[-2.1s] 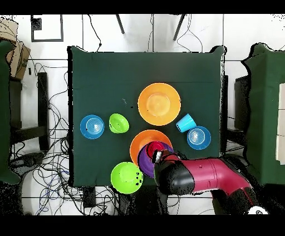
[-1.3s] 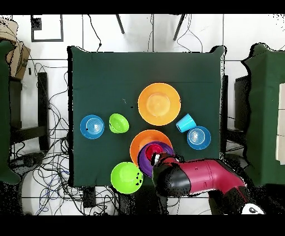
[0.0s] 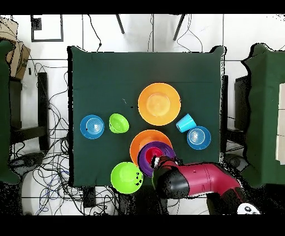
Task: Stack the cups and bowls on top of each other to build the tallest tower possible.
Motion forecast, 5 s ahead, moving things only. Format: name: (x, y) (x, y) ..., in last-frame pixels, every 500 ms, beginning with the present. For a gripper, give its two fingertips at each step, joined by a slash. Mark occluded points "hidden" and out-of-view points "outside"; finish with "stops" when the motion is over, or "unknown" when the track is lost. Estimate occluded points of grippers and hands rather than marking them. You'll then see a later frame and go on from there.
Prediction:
red cup: (154, 155) (154, 155) (155, 156) (158, 157) (161, 159) stops
gripper: (163, 157)/(163, 157) (163, 158)/(163, 158) (164, 159)/(164, 159) (165, 160)/(165, 160) (161, 159)/(170, 160) (161, 158)/(170, 160) (161, 158)/(170, 160) (162, 158)/(171, 160) (165, 156)/(174, 159) (164, 152)/(173, 156) (145, 153)/(155, 155)

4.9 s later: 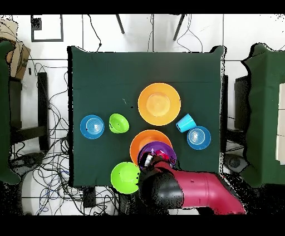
gripper: (150, 153)/(160, 156) (125, 148)/(135, 149) (109, 138)/(119, 139) (104, 131)/(113, 132) (107, 128)/(116, 129) (110, 129)/(120, 131) (110, 131)/(119, 132) (106, 132)/(115, 134) (106, 134)/(114, 136) (111, 133)/(119, 135) (111, 135)/(119, 137)

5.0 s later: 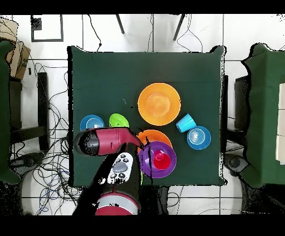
gripper: (111, 135)/(119, 137) (108, 134)/(116, 136) (107, 131)/(115, 134) (106, 129)/(114, 131) (103, 128)/(111, 131) (106, 133)/(113, 136) (107, 136)/(115, 140) (108, 137)/(115, 141) (105, 136)/(113, 140) (103, 138)/(110, 142) (101, 138)/(109, 142)

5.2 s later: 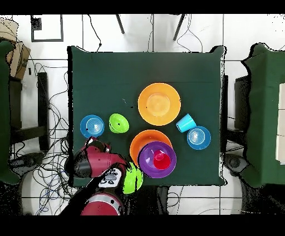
gripper: (101, 138)/(108, 142) (100, 139)/(107, 143) (98, 140)/(105, 144) (98, 137)/(105, 141) (100, 129)/(107, 134) (96, 127)/(103, 132) (93, 128)/(100, 134) (97, 129)/(103, 135) (102, 129)/(108, 135) (105, 132)/(111, 138) (108, 134)/(113, 140)

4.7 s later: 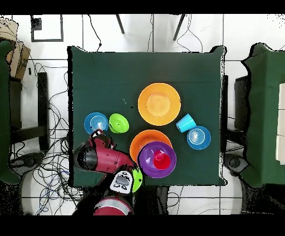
blue bowl: (96, 124) (96, 124) (96, 124) (96, 124) (97, 129) (99, 129) (98, 128) (93, 128) stops
gripper: (107, 133)/(112, 139) (107, 135)/(113, 141) (104, 136)/(109, 142) (102, 136)/(107, 142) (108, 135)/(113, 141) (112, 133)/(117, 139) (108, 132)/(113, 139) (104, 131)/(109, 137) (100, 130)/(105, 137) (101, 129)/(106, 136) (106, 131)/(111, 137)

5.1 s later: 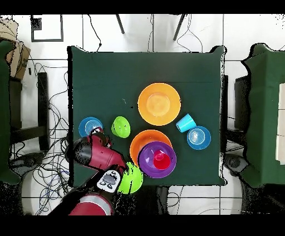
gripper: (106, 131)/(111, 138) (105, 133)/(110, 139) (102, 133)/(107, 139) (100, 131)/(105, 138) (100, 130)/(106, 137) (102, 126)/(106, 133) (99, 125)/(103, 132) (89, 128)/(94, 135) (87, 129)/(93, 135) (88, 130)/(93, 136) (90, 129)/(96, 136)

